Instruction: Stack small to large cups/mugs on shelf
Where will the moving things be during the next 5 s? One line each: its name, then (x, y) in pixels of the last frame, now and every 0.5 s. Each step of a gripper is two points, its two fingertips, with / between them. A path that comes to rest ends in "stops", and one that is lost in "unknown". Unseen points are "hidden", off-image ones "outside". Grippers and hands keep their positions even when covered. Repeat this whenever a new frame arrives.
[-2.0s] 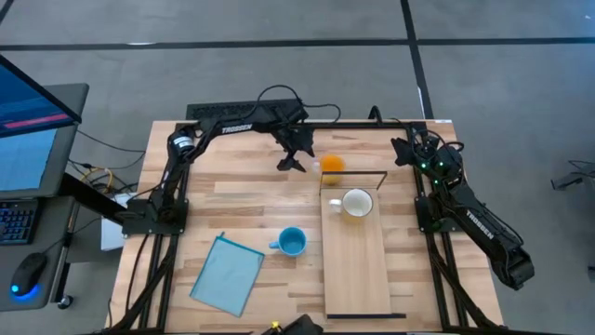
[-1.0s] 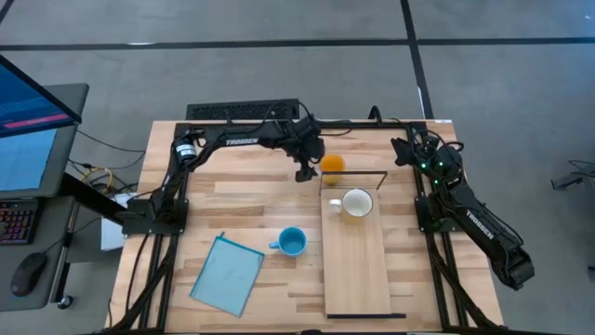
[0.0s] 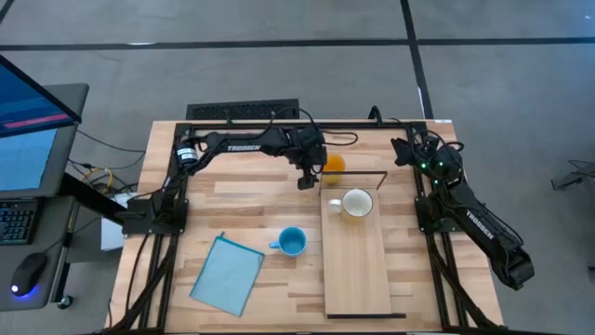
orange mug with white handle: (332, 168) (332, 168) (333, 168) (334, 168) (336, 168) (338, 168) (338, 168) (337, 168) (334, 165) (325, 154) (325, 150)
robot's left gripper: (318, 164)/(317, 180) (317, 168)/(317, 179) (320, 166)/(320, 175) (319, 166)/(320, 176) (323, 164)/(323, 174) (325, 167)/(325, 176) (325, 168)/(325, 173) (325, 169)/(325, 171) (319, 166)/(319, 169) (309, 152)/(309, 155) (307, 145)/(307, 148)

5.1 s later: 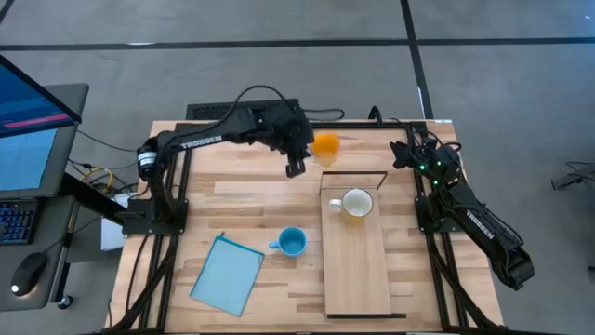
orange mug with white handle: (324, 149) (331, 154) (330, 148) (338, 180) (346, 208) (351, 222) (356, 236) stops
robot's left gripper: (309, 151)/(309, 154) (315, 158)/(316, 161) (314, 153)/(315, 156) (320, 179)/(320, 182) (331, 214)/(331, 217) (336, 231)/(336, 234) (339, 239)/(339, 242) (343, 240)/(343, 243) stops

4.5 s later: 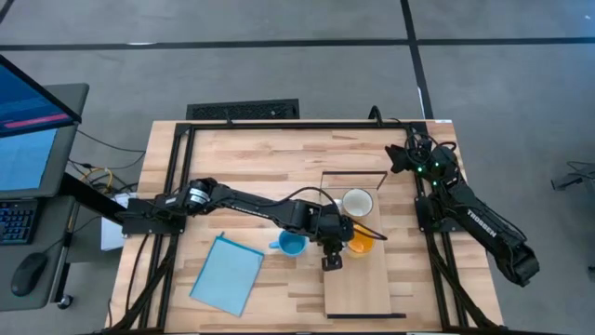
robot's left gripper: (342, 243)/(343, 246) (344, 245)/(344, 247) (339, 240)/(340, 243) (340, 242)/(340, 245) (342, 241)/(342, 245) (342, 241)/(342, 245) (340, 238)/(341, 246) (337, 237)/(338, 247) (330, 236)/(331, 251) (303, 219)/(304, 235) (307, 194)/(310, 210)

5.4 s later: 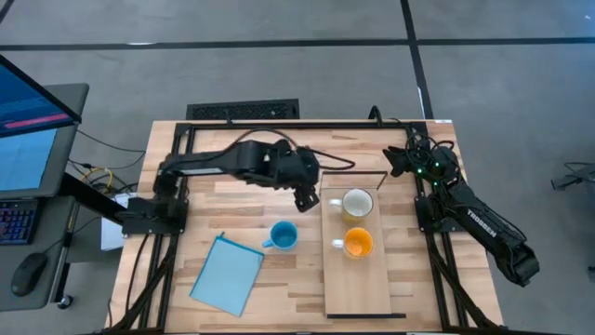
robot's left gripper: (303, 169)/(312, 184) (329, 180)/(336, 198) (332, 183)/(339, 201) (311, 177)/(318, 194) (274, 169)/(277, 183) (265, 182)/(268, 193) (255, 185)/(256, 196) (255, 202)/(256, 213) (263, 230)/(263, 239) (270, 238)/(272, 247) (271, 232)/(273, 241)

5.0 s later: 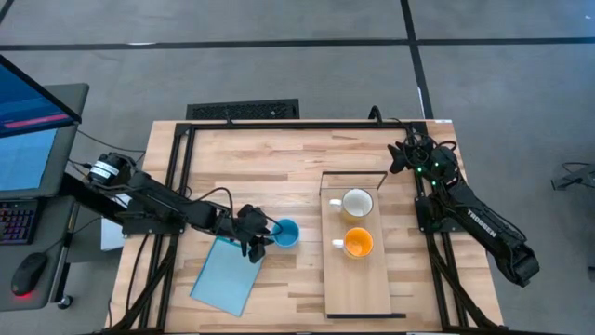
blue mug: (284, 234) (284, 231) (286, 229) (291, 228) (299, 229) (308, 231) (321, 242) (335, 260) (349, 277) (357, 273) (360, 280)
robot's left gripper: (271, 232)/(273, 241) (271, 233)/(272, 237) (272, 233)/(272, 236) (279, 235)/(279, 236) (283, 229)/(283, 231) (294, 230)/(294, 232) (307, 245)/(307, 247) (331, 267)/(331, 269) (332, 272)/(331, 275) (343, 273)/(342, 275) (344, 284)/(344, 286)

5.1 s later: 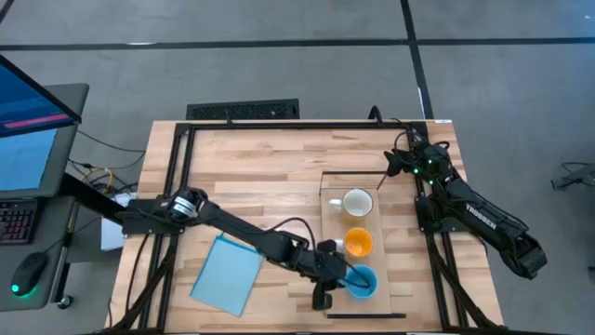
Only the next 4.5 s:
robot's left gripper: (344, 283)/(344, 285) (342, 282)/(342, 284) (342, 280)/(342, 283) (345, 283)/(345, 285) (345, 281)/(345, 289) (345, 282)/(345, 291) (339, 282)/(339, 291) (333, 281)/(332, 290) (312, 247)/(313, 257) (301, 206)/(302, 216)
robot's right gripper: (383, 153)/(391, 151) (383, 153)/(391, 151) (383, 153)/(391, 151) (383, 153)/(391, 151) (383, 153)/(391, 150) (383, 153)/(391, 150) (383, 153)/(391, 150) (383, 153)/(391, 150) (383, 153)/(391, 150) (389, 133)/(397, 129)

